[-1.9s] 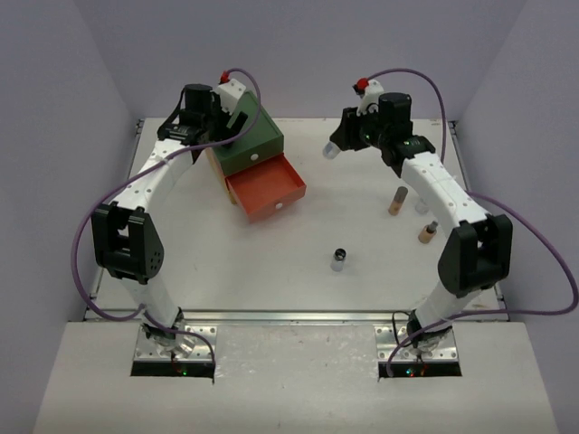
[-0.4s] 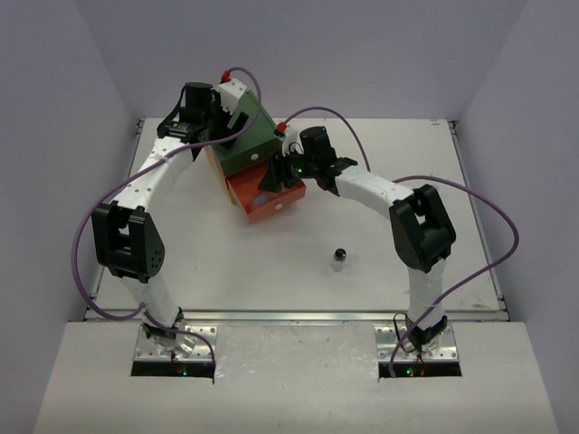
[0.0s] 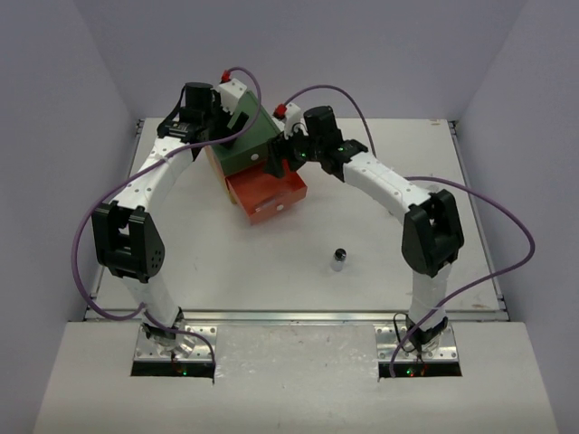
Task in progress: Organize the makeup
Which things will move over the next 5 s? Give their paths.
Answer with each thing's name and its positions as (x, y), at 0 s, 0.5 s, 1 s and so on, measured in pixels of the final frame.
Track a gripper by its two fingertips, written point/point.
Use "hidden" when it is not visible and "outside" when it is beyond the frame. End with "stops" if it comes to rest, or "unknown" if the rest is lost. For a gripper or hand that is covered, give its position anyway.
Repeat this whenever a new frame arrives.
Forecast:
clear bottle with black cap: (338, 259) (338, 259) (338, 259) (337, 260) (333, 259) (286, 170) (278, 160) hidden hidden hidden (267, 184)
robot's left gripper: (209, 115)/(234, 134) (210, 115)/(235, 134) (211, 116)/(236, 134) (211, 115)/(236, 134) (220, 122)/(242, 143) (247, 123)/(256, 159) (272, 152)/(275, 190) (270, 157)/(273, 178) (269, 163)/(271, 173) (265, 170)/(269, 177) (264, 178)/(268, 185)
robot's right gripper: (263, 169)/(278, 156) (316, 200)/(344, 186) (322, 253)/(349, 239) (329, 264)/(346, 256) (328, 259)/(336, 255) (283, 164)/(289, 161) (267, 162)/(272, 161) (265, 166)/(269, 165) (266, 165)/(277, 164) (326, 158)/(354, 160) (381, 161)/(414, 166)

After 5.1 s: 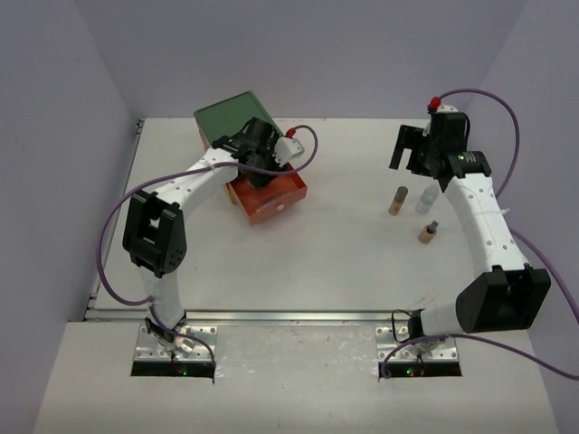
clear plastic bottle: (427, 199) (427, 199) (427, 199) (427, 199) (430, 191) (442, 152) (327, 139) (297, 152) hidden hidden hidden
robot's left gripper: (264, 177)/(269, 185) (263, 174)/(271, 187) (268, 162)/(277, 176) (268, 165)/(277, 180) (268, 163)/(277, 178) (281, 133)/(291, 158) (291, 128)/(293, 171) (292, 142)/(293, 180) (292, 151)/(293, 165) (269, 154)/(272, 166) (260, 172)/(264, 182)
robot's right gripper: (393, 161)/(426, 168) (415, 172)/(446, 183) (417, 188)/(444, 200) (419, 196)/(435, 202) (425, 194)/(436, 197) (436, 146)/(449, 149) (315, 143)/(324, 140) (284, 153)/(290, 150) (283, 154)/(289, 151) (326, 142)/(351, 144) (348, 154)/(378, 158)

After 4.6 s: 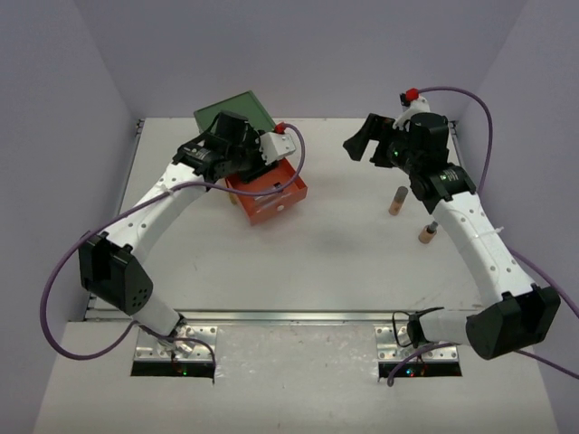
clear plastic bottle: (272, 202) (272, 202) (272, 202) (272, 202) (272, 202) (271, 200) (263, 187) (255, 175) hidden hidden hidden
clear bottle with black cap: (269, 192) (269, 192) (269, 192) (269, 192) (269, 192) (267, 190) (260, 180) (253, 170) hidden hidden hidden
orange drawer: (267, 189) (267, 189) (267, 189) (267, 189) (267, 189) (266, 187) (258, 176) (247, 160) (244, 155) stops
robot's left gripper: (263, 160)/(266, 171) (259, 172)/(263, 182) (258, 167)/(265, 184) (236, 80)/(256, 104) (206, 105)/(227, 121) (206, 109)/(227, 121) (208, 110)/(229, 122) stops
robot's right gripper: (345, 143)/(373, 148) (348, 157)/(377, 162) (338, 162)/(365, 164) (308, 185)/(318, 184) (297, 211)/(304, 212) (285, 205)/(290, 208) (276, 193)/(281, 196) (269, 170)/(273, 173) (268, 176)/(279, 180) (252, 194)/(268, 186) (255, 183)/(266, 180)

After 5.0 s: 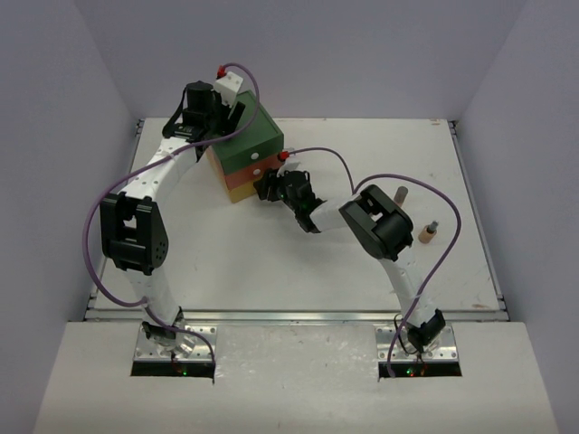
slim beige foundation tube: (398, 201) (398, 201) (398, 201) (398, 201) (398, 201) (398, 201) (398, 201) (398, 201) (390, 192) (378, 179) (337, 170)
yellow drawer: (247, 171) (247, 171) (247, 171) (252, 178) (261, 192) (265, 198) stops
robot's left gripper: (211, 109)/(232, 123) (211, 109)/(232, 123) (211, 109)/(232, 123) (210, 109)/(232, 123) (210, 109)/(232, 123) (210, 109)/(233, 123) (213, 110)/(235, 126) (214, 110)/(236, 127) (214, 110)/(236, 128) (225, 119)/(246, 138) (279, 146)/(285, 178)
robot's right gripper: (255, 183)/(266, 181) (254, 183)/(263, 184) (256, 184)/(260, 185) (260, 189)/(263, 189) (274, 209)/(277, 209) (271, 204)/(295, 192) (395, 161)/(428, 165) (389, 189)/(415, 192) (391, 195)/(403, 196) (390, 191)/(398, 192) (317, 160)/(323, 159)

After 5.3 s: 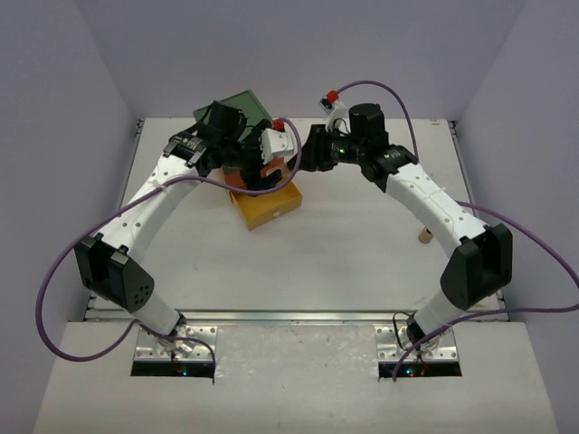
slim beige foundation tube: (293, 165) (280, 164) hidden hidden hidden (270, 201) (274, 208) stops
short beige foundation bottle: (428, 232) (428, 232) (428, 232) (428, 232) (428, 232) (428, 232) (426, 231) (423, 223) (372, 186) (296, 181) hidden
robot's left gripper: (276, 156)/(280, 188) (277, 169)/(279, 177) (266, 177)/(269, 184) (265, 199)/(268, 205) (263, 197)/(269, 207) (269, 186)/(275, 196) (267, 189)/(273, 199) (275, 175)/(282, 187) (274, 169)/(275, 202) (279, 167)/(282, 205) (279, 176)/(281, 194)
robot's right gripper: (289, 163)/(295, 163) (278, 161)/(282, 161) (326, 154)/(347, 163) (395, 176)/(427, 184) (415, 212)/(448, 221) (415, 227)/(439, 238) (417, 230)/(430, 237) (418, 228)/(427, 232) (358, 178)/(366, 178) (284, 184)/(290, 183) (269, 187)/(275, 186)

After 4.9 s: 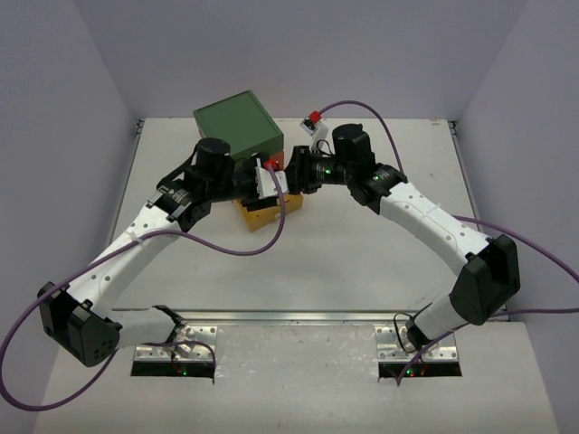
yellow drawer: (266, 199) (266, 199) (266, 199) (266, 199) (266, 199) (266, 199) (266, 198) (262, 191) (248, 171) stops
robot's left gripper: (280, 175)/(282, 196) (278, 178)/(279, 190) (268, 186)/(271, 196) (256, 199)/(258, 207) (254, 195)/(260, 212) (264, 130)/(278, 154) (197, 98)/(220, 111) (198, 106)/(219, 119) stops
robot's right gripper: (269, 189)/(276, 188) (266, 183)/(272, 183) (299, 179)/(319, 183) (328, 196)/(355, 198) (331, 200)/(358, 201) (320, 208)/(336, 216) (296, 214)/(300, 220) (280, 203)/(284, 209) (269, 181)/(271, 187) (269, 178)/(271, 185) (284, 171)/(289, 179)

